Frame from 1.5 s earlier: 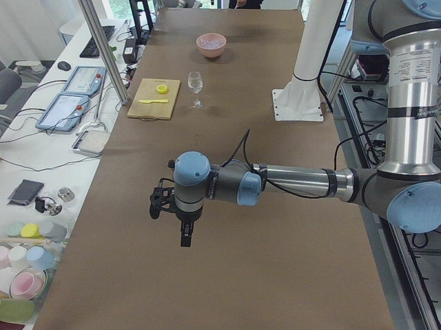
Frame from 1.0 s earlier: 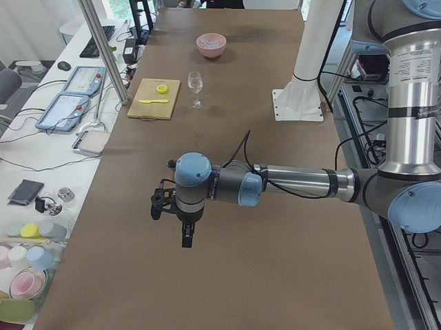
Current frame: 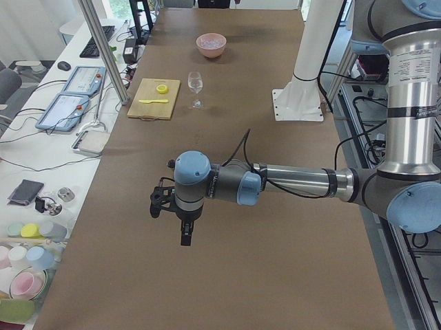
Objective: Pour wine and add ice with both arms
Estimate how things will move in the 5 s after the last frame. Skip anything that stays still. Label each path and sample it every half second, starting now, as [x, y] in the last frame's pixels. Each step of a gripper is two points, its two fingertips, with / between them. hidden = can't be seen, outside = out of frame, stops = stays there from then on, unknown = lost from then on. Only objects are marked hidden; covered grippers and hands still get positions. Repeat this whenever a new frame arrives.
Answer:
robot's left gripper: [186, 242]/[189, 217] [185, 243]/[188, 218] [183, 248]/[186, 223] [183, 247]/[187, 223] [184, 246]/[187, 221] [185, 244]/[188, 219] [184, 242]/[187, 217] [180, 230]/[184, 206] [183, 198]/[182, 175] [189, 169]/[183, 149] [191, 159]/[184, 141]

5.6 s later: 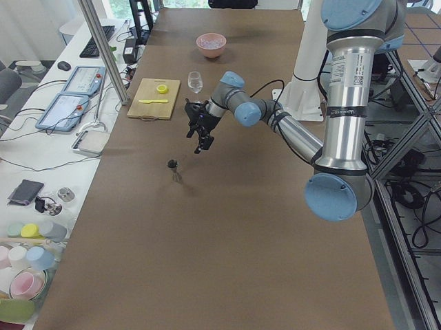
robot's left gripper: [195, 153]/[188, 139] [192, 156]/[184, 143] [187, 166]/[179, 153] [184, 170]/[175, 157] [181, 177]/[173, 164] [181, 179]/[172, 167] [179, 180]/[170, 168] [177, 183]/[169, 171] [177, 184]/[169, 172] [176, 183]/[168, 171] [172, 180]/[167, 173]

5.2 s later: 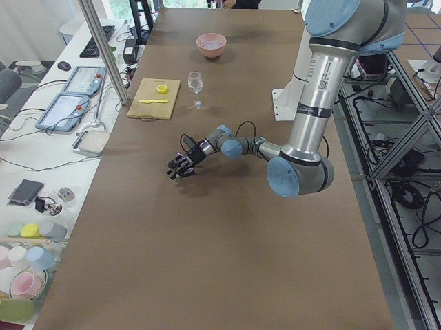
steel jigger: [174, 171] [177, 153] [179, 136] [180, 111] [181, 93] [185, 78] [194, 71] [200, 68] stops
robot's left gripper: [171, 179]/[167, 174] [171, 171]/[168, 167] [173, 146]/[171, 142] [174, 115]/[173, 112] [175, 98]/[174, 95] [179, 82]/[179, 79] [190, 73]/[191, 70] [196, 73]/[198, 70] stops

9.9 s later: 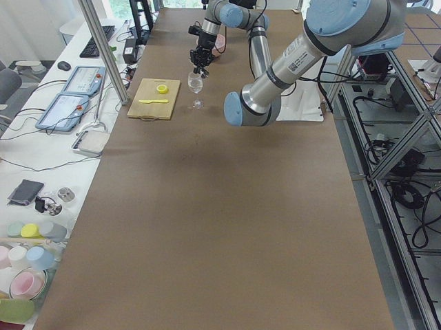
steel jigger: [201, 70] [185, 83] [171, 96] [168, 110] [164, 125] [161, 141] [157, 157] [166, 163] [180, 165] [183, 165] [185, 165]
robot's left gripper: [195, 75]/[199, 75] [182, 88]/[185, 87] [166, 100]/[168, 99] [162, 105]/[164, 103] [159, 126]/[160, 123] [155, 151]/[157, 147] [149, 164]/[150, 160] [163, 166]/[164, 162] [175, 169]/[175, 165] [179, 169]/[180, 165] [180, 169]/[181, 165]

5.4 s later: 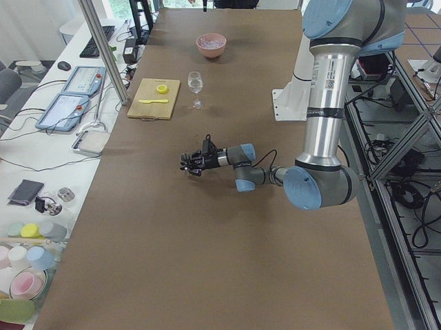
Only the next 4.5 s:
robot's left gripper: [180, 168]/[181, 164] [180, 168]/[181, 164] [180, 168]/[181, 164] [180, 169]/[182, 162] [181, 171]/[183, 161] [182, 170]/[185, 156] [185, 173]/[188, 158] [187, 171]/[190, 156] [193, 169]/[196, 153] [198, 162]/[202, 146]

